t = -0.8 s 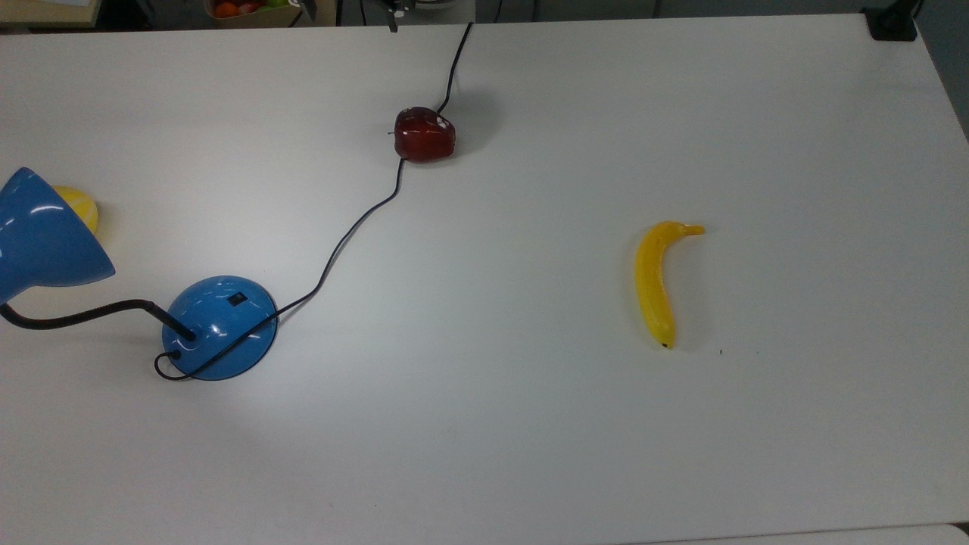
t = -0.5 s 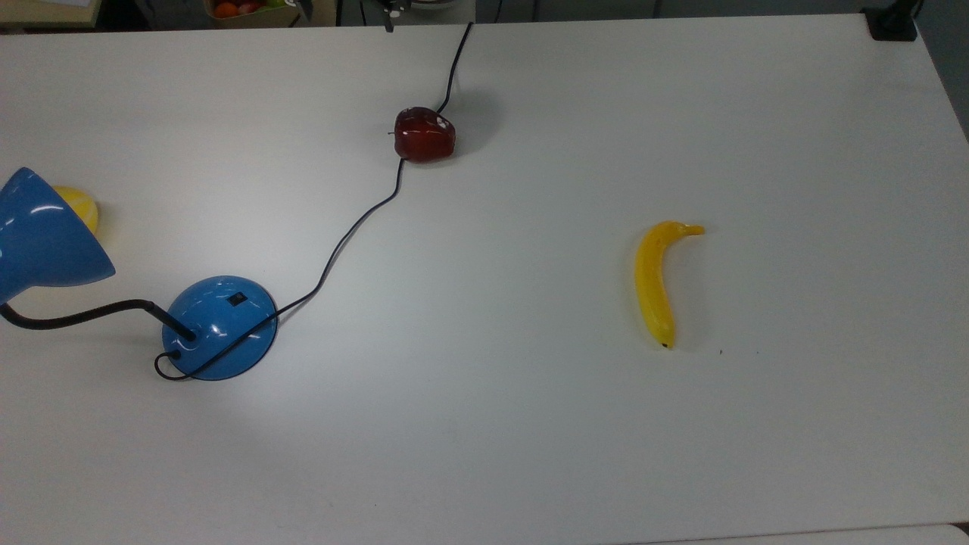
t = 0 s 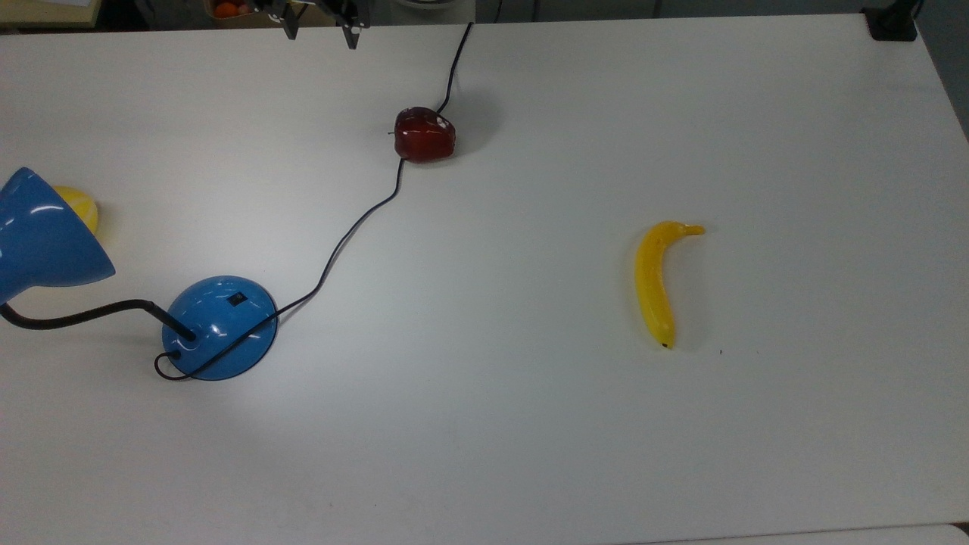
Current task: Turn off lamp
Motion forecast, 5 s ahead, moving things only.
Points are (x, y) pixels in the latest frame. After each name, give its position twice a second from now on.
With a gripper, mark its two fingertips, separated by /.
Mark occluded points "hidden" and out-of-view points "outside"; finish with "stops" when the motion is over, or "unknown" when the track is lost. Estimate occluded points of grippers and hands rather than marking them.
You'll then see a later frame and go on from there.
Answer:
gripper: (292, 32)/(350, 40) (282, 87)/(283, 87) (209, 163)/(209, 163) (176, 234)/(177, 234) (200, 267)/(201, 267) (214, 278)/(214, 279) (223, 291)/(224, 291) (228, 293)/(228, 293) (246, 298)/(246, 298) (249, 298)/(249, 298) (250, 284)/(250, 284)

